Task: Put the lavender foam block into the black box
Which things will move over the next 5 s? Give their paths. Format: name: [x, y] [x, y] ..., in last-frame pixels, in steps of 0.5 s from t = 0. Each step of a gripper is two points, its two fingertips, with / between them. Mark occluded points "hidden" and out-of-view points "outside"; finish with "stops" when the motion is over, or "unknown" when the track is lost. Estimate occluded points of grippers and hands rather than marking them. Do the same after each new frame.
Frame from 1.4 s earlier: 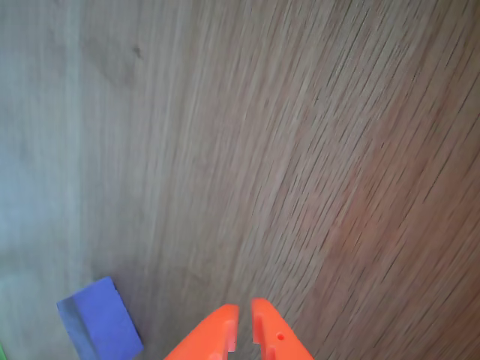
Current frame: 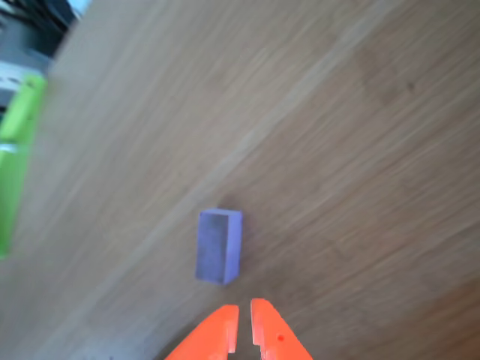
lavender foam block: [219, 247] [236, 235] [232, 218] [198, 194] [178, 224] [162, 267] [155, 301] [186, 299] [217, 297] [223, 297] [229, 264]
orange gripper: [236, 305]/[254, 299] [207, 302]/[253, 300] [152, 305]/[252, 301] [57, 316]/[253, 302] [40, 319]/[253, 303] [43, 319]/[253, 304] [56, 318]/[253, 304] [110, 310]/[253, 304] [164, 303]/[253, 303] [175, 301]/[253, 303] [132, 307]/[253, 303]

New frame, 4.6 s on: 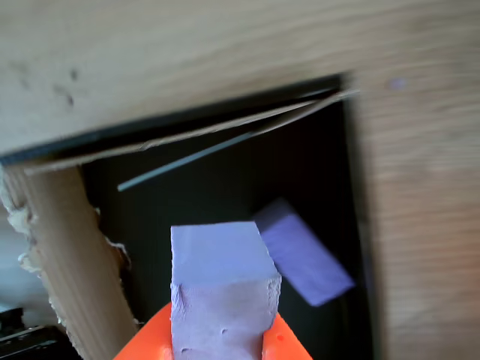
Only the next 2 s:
lavender foam block: [223, 297] [230, 256] [237, 215] hidden hidden
orange gripper: [175, 301]/[253, 303] [121, 309]/[253, 303] [67, 316]/[253, 303] [109, 314]/[254, 302] [214, 306]/[254, 299]

